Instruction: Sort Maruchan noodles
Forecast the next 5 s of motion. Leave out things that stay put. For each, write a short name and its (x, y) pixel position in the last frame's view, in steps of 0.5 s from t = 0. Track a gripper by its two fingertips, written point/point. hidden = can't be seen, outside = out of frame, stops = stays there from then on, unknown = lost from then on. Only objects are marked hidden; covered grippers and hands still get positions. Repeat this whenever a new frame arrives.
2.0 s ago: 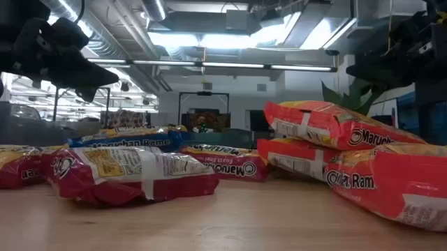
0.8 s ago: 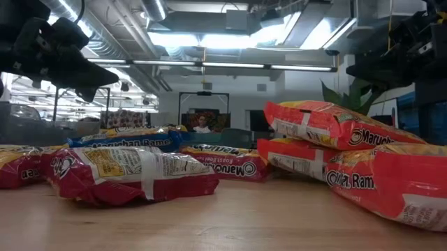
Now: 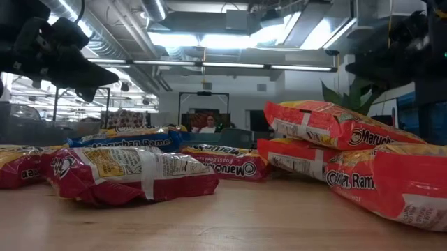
dark red ramen packet with white label: (133, 176) (133, 176) (133, 176) (133, 176) (133, 176) (133, 176) (133, 176) (133, 176) (133, 176) (125, 176) (120, 180)
blue and yellow ramen packet: (127, 142) (127, 142) (127, 142) (127, 142) (127, 142) (127, 142) (128, 142) (130, 142) (132, 140) (138, 140) (144, 138)
dark red ramen packet with white label: (106, 166) (106, 166) (106, 166) (106, 166) (106, 166) (106, 166) (106, 166) (106, 166) (106, 166) (111, 166) (117, 166)
robot's left gripper: (117, 79)/(117, 79) outside outside outside (153, 85)/(151, 76) (124, 124)/(119, 116) (112, 140)/(102, 129) (115, 141)/(107, 128) (121, 134)/(114, 120) (119, 151)/(112, 137) (127, 139)/(120, 119)
robot's right gripper: (346, 67)/(346, 67) outside outside (323, 2)/(319, 20) (275, 51)/(274, 71) (260, 63)/(260, 82) (259, 65)/(260, 83) (225, 81)/(229, 98) (187, 116)/(197, 127) (183, 135)/(194, 144) (170, 118)/(181, 128)

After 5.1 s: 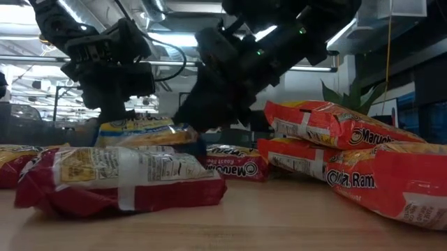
dark red ramen packet with white label: (119, 181) (88, 191) (94, 195) (101, 198) (108, 201) (115, 204) stops
blue and yellow ramen packet: (145, 138) (129, 142) (134, 135) (132, 139) (129, 144) (127, 148) (127, 148) (127, 148) (119, 147) (104, 146) (98, 136)
orange ramen packet: (339, 126) (339, 126) (339, 126) (340, 126) (342, 126) (344, 126) (348, 126) (353, 127) stops
robot's left gripper: (130, 137)/(123, 116) (130, 132)/(121, 109) (124, 139)/(115, 116) (118, 133)/(112, 106) (106, 140)/(98, 110) (119, 134)/(112, 103) (111, 146)/(103, 116) (113, 160)/(101, 122) (112, 162)/(102, 125) (107, 166)/(102, 130) (97, 150)/(104, 121)
robot's right gripper: (176, 126)/(187, 136) (161, 145)/(173, 156) (142, 115)/(155, 126) (166, 144)/(180, 154) (166, 144)/(181, 157) (202, 111)/(214, 126) (210, 153)/(218, 159) (217, 163)/(225, 168) (187, 174)/(198, 180) (154, 149)/(165, 156) (155, 150)/(166, 157)

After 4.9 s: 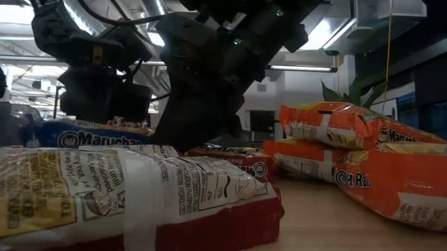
blue and yellow ramen packet: (96, 137) (103, 128) (106, 96) (132, 81) (156, 30) (134, 39) (110, 57) (77, 64) (52, 93) (60, 112) (71, 124)
robot's left gripper: (97, 154)/(101, 123) (114, 132)/(126, 105) (136, 111)/(149, 86) (153, 108)/(163, 90) (181, 40)/(184, 20) outside (170, 56)/(172, 44) (97, 76)/(99, 73) (74, 107)/(69, 106) (82, 122)/(73, 121) (88, 123)/(80, 123)
robot's right gripper: (153, 148)/(164, 155) (158, 148)/(168, 155) (154, 109)/(163, 116) (205, 127)/(209, 130) (254, 99)/(255, 101) (271, 39)/(274, 42) (298, 40)/(299, 42) (303, 37)/(304, 39) stops

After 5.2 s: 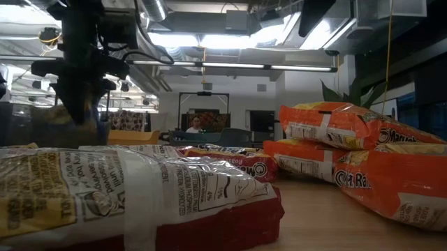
blue and yellow ramen packet: hidden hidden hidden hidden hidden hidden hidden hidden hidden (260, 145) (265, 129)
dark red roast beef ramen packet: (230, 164) (230, 164) (230, 164) (230, 164) (230, 164) (230, 164) (229, 164) (226, 164) (222, 164) stops
orange ramen packet: (404, 185) (404, 185) (404, 185) (404, 185) (404, 185) (404, 185) (405, 185) (411, 186) (420, 188) stops
robot's left gripper: (90, 123)/(80, 123) (103, 114)/(95, 117) (139, 72)/(137, 66) (209, 75)/(216, 58) (223, 122)/(234, 106) (220, 155)/(234, 144) (234, 156)/(248, 143) (232, 166)/(247, 152) (244, 158)/(258, 140) (252, 139)/(260, 124) (256, 131)/(262, 119)
robot's right gripper: (301, 37)/(302, 38) (301, 36)/(301, 38) (308, 32)/(308, 34) (316, 103)/(323, 106) (306, 143)/(314, 146) (304, 147)/(311, 151) (308, 164)/(314, 165) (306, 165)/(311, 166) (298, 169)/(303, 171) (302, 169)/(306, 171) (306, 161)/(310, 163)

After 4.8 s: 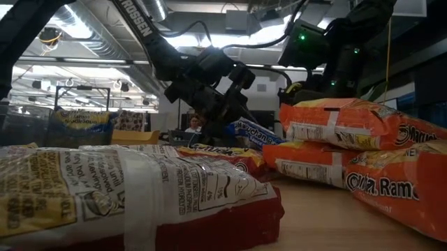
blue and yellow ramen packet: (81, 133) (81, 133) (81, 133) (81, 133) (81, 133) (80, 133) (79, 133) (77, 133) (76, 133) (73, 133) (71, 133)
blue and yellow ramen packet: (261, 141) (270, 112) (267, 71) (208, 61) (137, 123) (131, 127) (125, 131) (120, 134) (117, 134) (109, 135) (103, 137)
robot's left gripper: (253, 137)/(260, 126) (258, 108)/(264, 96) (249, 66)/(252, 54) (190, 53)/(190, 41) (147, 36)/(147, 29) (135, 53)/(135, 48) (137, 47)/(137, 39) (132, 49)/(133, 41) stops
robot's right gripper: (302, 169)/(306, 171) (311, 131)/(315, 134) (307, 98)/(311, 103) (313, 94)/(315, 99) (310, 92)/(313, 98) (260, 64)/(260, 71) (188, 88)/(183, 81) (169, 143)/(159, 125) (155, 143)/(145, 123) (143, 143)/(137, 125) (137, 139)/(137, 139)

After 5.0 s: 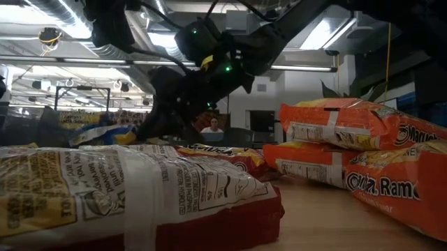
blue and yellow ramen packet: (103, 137) (124, 130) (142, 142) (142, 142) (142, 142) (142, 142) (145, 143) (148, 143) (155, 122) (167, 98) (177, 95)
robot's left gripper: (132, 52)/(133, 44) (133, 48)/(133, 39) (140, 50)/(134, 40) (144, 106)/(132, 104) (145, 109)/(130, 110) (135, 133)/(118, 137) (138, 136)/(120, 140) (140, 135)/(123, 138) (143, 107)/(133, 107) (144, 71)/(132, 65) (156, 60)/(144, 55)
robot's right gripper: (137, 139)/(137, 139) (155, 114)/(155, 114) (179, 89)/(179, 89) (201, 107)/(196, 108) (188, 149)/(181, 140) (180, 157)/(174, 146) (168, 149)/(164, 137) (167, 149)/(167, 149) (180, 126)/(180, 126) (198, 91)/(198, 91) (203, 84)/(203, 84)

